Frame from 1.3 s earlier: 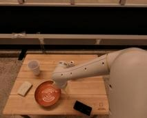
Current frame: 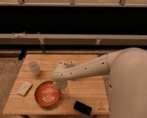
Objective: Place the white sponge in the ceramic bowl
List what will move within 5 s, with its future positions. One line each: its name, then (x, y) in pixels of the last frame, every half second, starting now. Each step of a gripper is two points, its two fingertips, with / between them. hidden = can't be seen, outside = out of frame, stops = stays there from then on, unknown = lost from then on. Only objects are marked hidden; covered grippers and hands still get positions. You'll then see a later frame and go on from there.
white sponge: (25, 89) (25, 89) (25, 89) (25, 89) (25, 89) (25, 89) (25, 89) (25, 89) (27, 87) (33, 85) (40, 84)
robot's right gripper: (67, 93)/(53, 87) (67, 93)/(53, 87) (67, 93)/(52, 87) (57, 89)/(41, 85) (42, 89)/(25, 88) (31, 91)/(13, 94) (29, 91)/(12, 94) (27, 91)/(18, 92) (26, 90)/(25, 90) (29, 88)/(28, 88) (44, 85)/(37, 85)

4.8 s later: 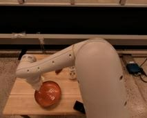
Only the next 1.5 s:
white sponge: (37, 83) (44, 84) (48, 88) (48, 94)
robot's right gripper: (37, 86)/(34, 86) (51, 85)/(38, 84) (57, 89)/(41, 87) (58, 90)/(41, 87)

